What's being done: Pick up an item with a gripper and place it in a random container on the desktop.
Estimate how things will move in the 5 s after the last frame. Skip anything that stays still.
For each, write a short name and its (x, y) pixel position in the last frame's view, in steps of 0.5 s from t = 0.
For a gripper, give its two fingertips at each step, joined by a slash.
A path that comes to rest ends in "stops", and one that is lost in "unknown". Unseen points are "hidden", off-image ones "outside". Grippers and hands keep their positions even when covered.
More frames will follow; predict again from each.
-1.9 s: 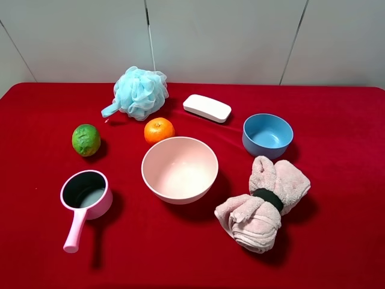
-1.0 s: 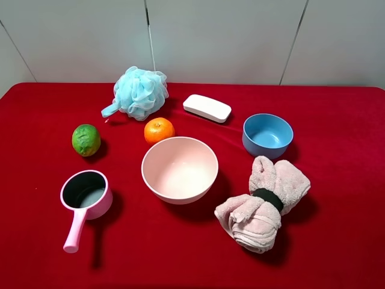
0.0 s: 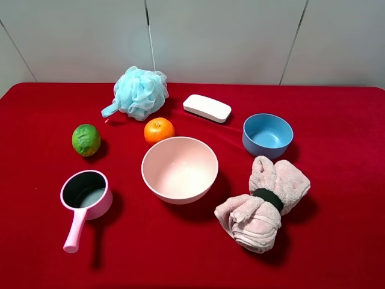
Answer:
black robot gripper: outside outside outside outside (0, 117)/(41, 123) (12, 124)/(62, 130) (38, 126)/(84, 135) (53, 134)/(95, 142) (63, 139)/(104, 146) (65, 143)/(104, 149) (68, 147)/(100, 151)

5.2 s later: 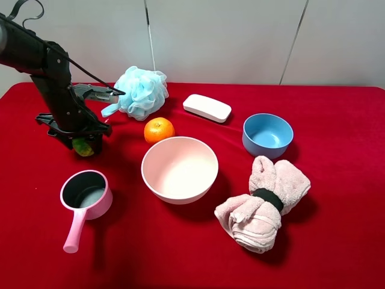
green lime: (85, 140) (86, 140) (85, 132) (82, 121) (77, 107) (91, 107) (115, 114) (149, 119) (169, 136) (173, 150) (173, 160)
black robot gripper: (71, 148)/(97, 152) (72, 148)/(99, 152) (71, 141)/(100, 143) (67, 131)/(98, 134) (62, 116)/(95, 120) (77, 112)/(109, 122) (101, 117)/(132, 130) (135, 121)/(165, 137) (157, 139)/(183, 154) (160, 152)/(185, 167) (159, 162)/(184, 177)

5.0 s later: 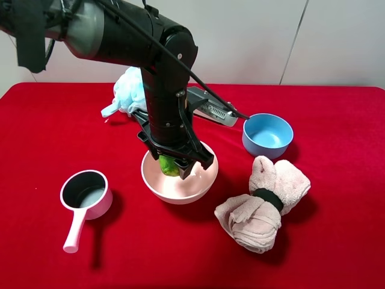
green lime: (173, 161) (175, 166) (178, 171) stops
black robot gripper: (159, 163)/(183, 178) (155, 154)/(188, 176) (151, 146)/(192, 174) (128, 124)/(176, 156) (85, 104)/(143, 137) (21, 119)/(81, 146) outside outside outside outside outside

